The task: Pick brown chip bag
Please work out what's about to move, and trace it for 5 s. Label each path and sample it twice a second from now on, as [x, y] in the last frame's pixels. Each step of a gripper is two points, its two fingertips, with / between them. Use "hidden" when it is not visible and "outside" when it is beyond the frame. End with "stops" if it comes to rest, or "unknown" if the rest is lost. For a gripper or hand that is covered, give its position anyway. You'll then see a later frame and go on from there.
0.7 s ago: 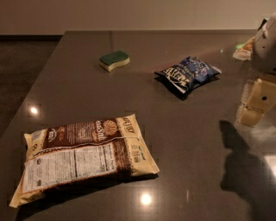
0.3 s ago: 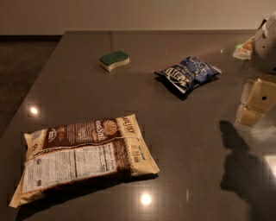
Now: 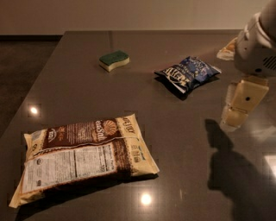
brown chip bag: [83, 158] [83, 158] [83, 158] [83, 158] [83, 158] [83, 159] [86, 152] [89, 142] [93, 132] [101, 105] [105, 79]
robot gripper: [228, 130]/[225, 60] [200, 136]/[193, 67] [172, 150]/[163, 82] [143, 167]/[134, 101] [124, 177]/[116, 114] [108, 184]/[103, 124] [105, 173]/[101, 125] [107, 153]/[105, 120] [110, 133]/[108, 116] [117, 110]/[115, 93] [124, 89]/[122, 73]

